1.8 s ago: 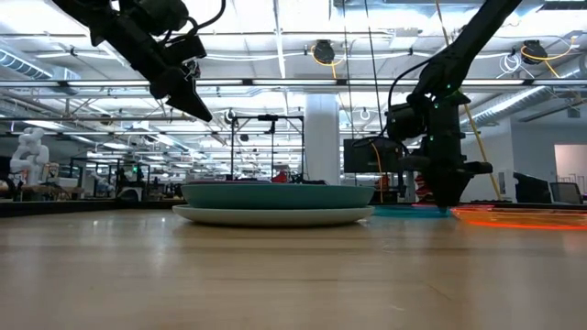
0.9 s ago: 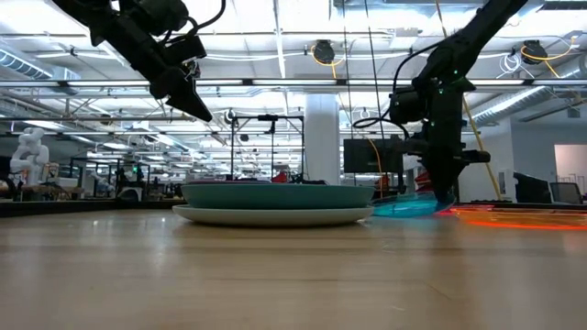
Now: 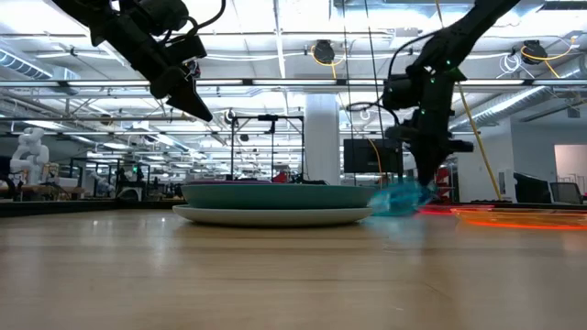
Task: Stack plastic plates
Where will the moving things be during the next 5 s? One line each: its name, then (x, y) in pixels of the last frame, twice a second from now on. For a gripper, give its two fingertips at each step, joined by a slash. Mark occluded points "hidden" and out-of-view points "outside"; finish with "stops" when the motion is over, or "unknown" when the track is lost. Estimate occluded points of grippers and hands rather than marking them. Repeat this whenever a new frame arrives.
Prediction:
translucent blue plastic plate: (399, 199) (348, 140) (302, 113) (279, 141) (266, 164) (266, 178) hidden hidden hidden hidden hidden
robot's left gripper: (211, 117)/(211, 118) (211, 117)/(211, 118) (219, 108)/(220, 109) (226, 96)/(228, 97) (223, 92)/(225, 93) (221, 94)/(223, 95) (221, 95)/(223, 96) (219, 98)/(221, 99) stops
robot's right gripper: (422, 184)/(422, 184) (377, 141)/(377, 141) (337, 120)/(337, 120) (313, 140)/(313, 140) (302, 168)/(302, 168) (301, 176)/(303, 177) (299, 172)/(306, 177) (367, 164)/(372, 165) (412, 182)/(417, 181) (421, 194)/(426, 193) (416, 194)/(420, 193)

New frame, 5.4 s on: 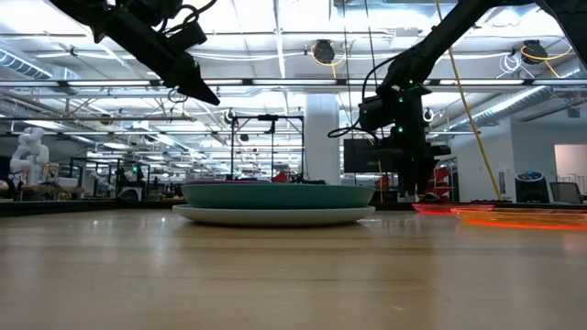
translucent pink plastic plate: (452, 209) (455, 209) (458, 209) (452, 209) (426, 198) (370, 172) (315, 146) (271, 149) (256, 155) (256, 161) (256, 166)
robot's right gripper: (414, 195)/(422, 193) (418, 207)/(427, 204) (421, 212)/(427, 210) (428, 211)/(429, 210) (418, 200)/(419, 200) (387, 168)/(387, 168) (322, 136)/(322, 136) (280, 131)/(280, 131) (278, 144)/(278, 144) (280, 145)/(280, 145) (282, 146)/(279, 144)

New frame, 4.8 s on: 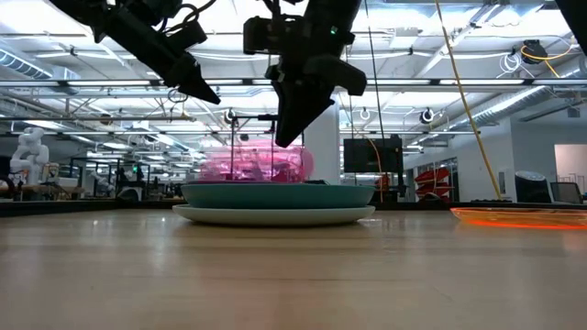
robot's right gripper: (281, 146)/(280, 145) (282, 147)/(279, 144) (315, 152)/(315, 148) (333, 154)/(338, 152) (331, 170)/(339, 170) (332, 197)/(339, 197) (337, 198)/(345, 198) (336, 206)/(344, 207) (335, 207)/(341, 207) (336, 205)/(336, 205) (335, 205)/(335, 205)

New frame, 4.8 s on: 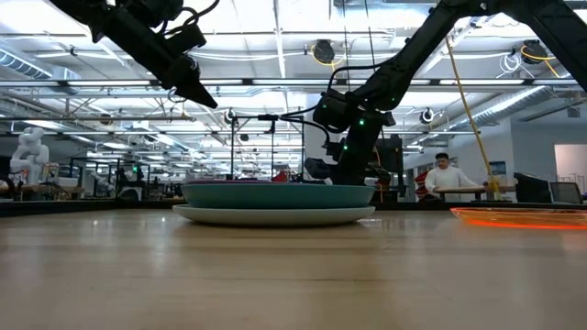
robot's right gripper: (336, 205)/(336, 205) (333, 203)/(333, 203) (329, 194)/(329, 194) (325, 178)/(325, 178) (316, 175)/(316, 175) (327, 199)/(328, 199) (330, 205)/(341, 207) (323, 203)/(333, 206) stops

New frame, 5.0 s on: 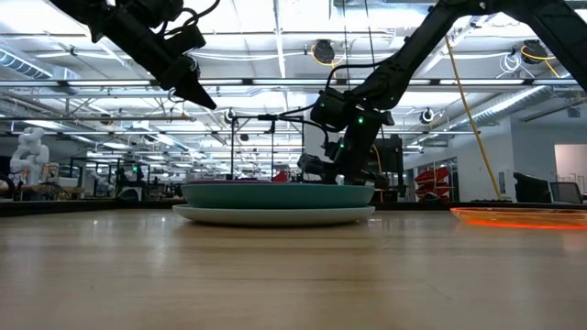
translucent pink plastic plate: hidden hidden hidden hidden hidden hidden hidden hidden (269, 175) (253, 164) (249, 173)
robot's right gripper: (324, 206)/(334, 208) (321, 214)/(330, 215) (322, 213)/(323, 213) (317, 210)/(318, 210) (315, 208)/(316, 208) (314, 206)/(315, 206) (314, 205)/(314, 205) (308, 186)/(308, 186) (302, 163)/(302, 163) (280, 162)/(280, 162) (274, 162)/(277, 165)

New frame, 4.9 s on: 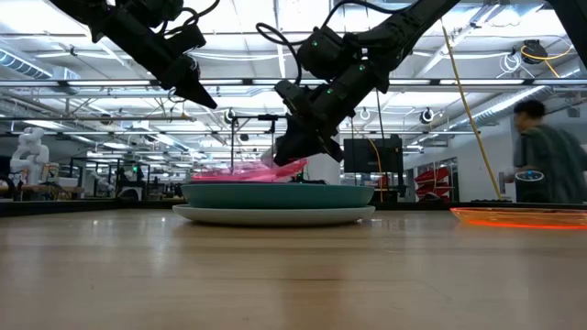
translucent orange plastic plate: (526, 217) (526, 217) (526, 217) (526, 217) (526, 217) (526, 217) (526, 217) (525, 216) (522, 212) (496, 196) (454, 168)
robot's right gripper: (275, 162)/(277, 164) (282, 169)/(291, 176) (292, 142)/(301, 151) (348, 130)/(361, 139) (466, 144)/(478, 142) (481, 196)/(493, 194) (485, 215)/(497, 212) (484, 222)/(491, 220) (488, 218)/(489, 218) (467, 186)/(468, 186) (432, 148)/(432, 147)

